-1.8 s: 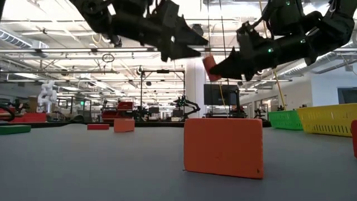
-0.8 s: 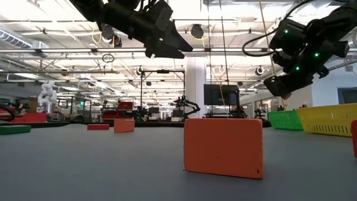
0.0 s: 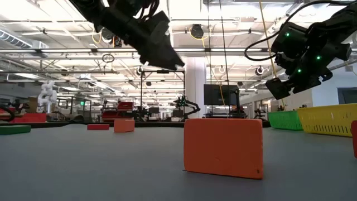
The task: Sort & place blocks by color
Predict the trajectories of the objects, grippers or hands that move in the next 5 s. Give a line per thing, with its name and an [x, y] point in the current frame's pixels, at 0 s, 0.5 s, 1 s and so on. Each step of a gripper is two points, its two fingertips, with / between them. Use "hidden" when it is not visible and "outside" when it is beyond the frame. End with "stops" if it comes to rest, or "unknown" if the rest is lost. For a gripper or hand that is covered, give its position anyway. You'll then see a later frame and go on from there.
small orange block: [124, 126] [124, 126] [124, 126] [118, 126] [117, 126] [122, 123] [152, 105] [187, 71] [191, 54] [190, 58] [190, 59]
robot's left gripper: [176, 70]/[183, 66] [128, 100]/[138, 100] [117, 117]/[129, 118] [119, 120]/[131, 121] [111, 129]/[123, 132] [116, 129]/[122, 130] [164, 104]/[167, 103] [189, 73]/[192, 75] [196, 49]/[198, 54] [193, 59]/[195, 65] [192, 60]/[194, 67]
robot's right gripper: [277, 94]/[294, 89] [229, 62]/[237, 71] [223, 60]/[231, 69] [223, 60]/[232, 69] [223, 60]/[232, 69] [223, 59]/[232, 68] [221, 56]/[227, 66] [222, 55]/[225, 72] [213, 49]/[216, 66] [197, 41]/[198, 61] [183, 53]/[187, 69]

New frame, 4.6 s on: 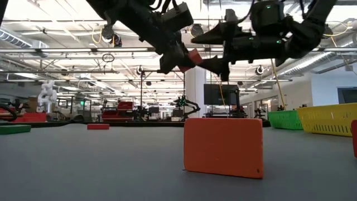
small orange block: [190, 60] [190, 59] [190, 58] [190, 56] [219, 67] [247, 77] [270, 85] hidden hidden hidden hidden
robot's left gripper: [193, 60]/[194, 66] [192, 60]/[194, 67] [187, 60]/[189, 68] [179, 55]/[182, 64] [174, 51]/[182, 65] [177, 54]/[185, 66] [177, 58]/[185, 69] [176, 58]/[185, 70] [184, 68]/[194, 72] [185, 77]/[194, 74] [176, 73]/[183, 70]
robot's right gripper: [192, 43]/[193, 63] [184, 55]/[187, 69] [185, 64]/[187, 70] [190, 62]/[191, 67] [218, 71]/[221, 73] [261, 80]/[267, 79] [268, 83]/[276, 82] [264, 82]/[275, 82] [238, 91]/[244, 94] [244, 100]/[243, 97] [254, 119]/[248, 115]

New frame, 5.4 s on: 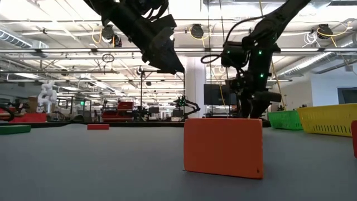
small orange block: hidden hidden hidden hidden hidden [255, 106] [279, 100] [290, 110] hidden hidden hidden
robot's left gripper: [176, 73]/[183, 71] [174, 74]/[181, 72] [174, 75]/[181, 73] [173, 76]/[180, 74] [173, 76]/[180, 74] [173, 76]/[180, 74] [173, 76]/[180, 74] [172, 77]/[179, 75] [148, 92]/[154, 94] [143, 93]/[148, 94] [98, 96]/[105, 100]
robot's right gripper: [252, 122]/[246, 118] [255, 121]/[251, 119] [249, 105]/[249, 104] [249, 119]/[245, 114] [256, 129]/[254, 127] [260, 107]/[260, 104] [295, 93]/[298, 90] [287, 96]/[297, 88] [241, 85]/[248, 95] [229, 62]/[225, 77] [239, 41]/[229, 60]

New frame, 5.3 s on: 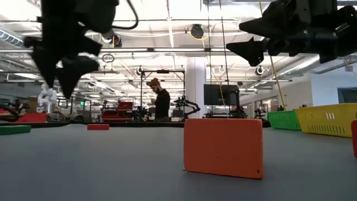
long flat green block: [11, 130] [11, 130] [11, 130] [10, 130] [11, 130] [12, 130] [13, 130] [16, 128] [20, 130] [21, 131] [24, 131]
robot's left gripper: [49, 88]/[65, 99] [18, 119]/[35, 131] [7, 118]/[22, 125] [7, 126]/[24, 132] [10, 122]/[26, 127] [10, 122]/[24, 129] [2, 122]/outside [22, 132]/[23, 137] [67, 115]/[67, 112] [17, 117]/[23, 122] [16, 132]/[21, 137]

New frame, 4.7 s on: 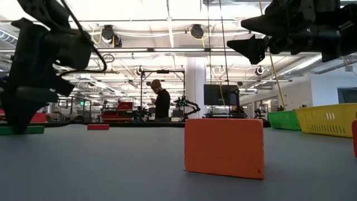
long flat green block: [21, 131] [27, 131] [133, 77] [170, 43] [176, 34] [180, 29] [184, 24] [184, 24] [182, 26] [186, 26] [228, 49]
robot's left gripper: [10, 128]/[16, 134] [29, 132]/[32, 134] [143, 84]/[145, 81] [171, 47]/[172, 45] [182, 39]/[182, 35] [185, 25]/[186, 20] [185, 27]/[186, 22] [185, 27]/[186, 22] [184, 29]/[185, 23] [183, 34]/[183, 26] [171, 35]/[172, 27]
robot's right gripper: [240, 23]/[228, 43] [238, 25]/[228, 43] [234, 20]/[227, 41] [211, 15]/[208, 37] [188, 9]/[189, 30] [187, 9]/[188, 30] [187, 7]/[186, 22] [186, 6]/[186, 17] [180, 10]/[180, 17] [178, 10]/[178, 16] [211, 33]/[211, 37]

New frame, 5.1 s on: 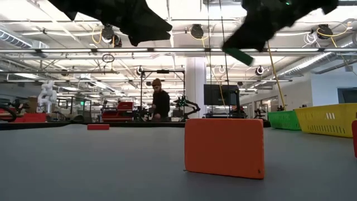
long flat green block: [238, 55] [287, 75] [336, 95] hidden hidden hidden hidden hidden hidden hidden hidden
dark green block: hidden hidden hidden hidden hidden hidden hidden hidden hidden [189, 126] [210, 105]
robot's left gripper: [171, 36]/[171, 28] [169, 39]/[171, 32] [168, 42]/[170, 35] [168, 42]/[170, 35] [157, 64]/[161, 60] [154, 69]/[159, 65] [154, 70]/[158, 66] [157, 65]/[162, 61] [156, 66]/[161, 62] [156, 67]/[161, 63] [153, 71]/[158, 67]
robot's right gripper: [226, 44]/[227, 48] [285, 87]/[288, 88] [314, 94]/[318, 93] [319, 97]/[327, 96] [258, 67]/[263, 72] [211, 79]/[217, 83] [199, 97]/[203, 97] [192, 97]/[200, 100] [188, 125]/[196, 124] [188, 125]/[192, 125] [198, 111]/[200, 111]

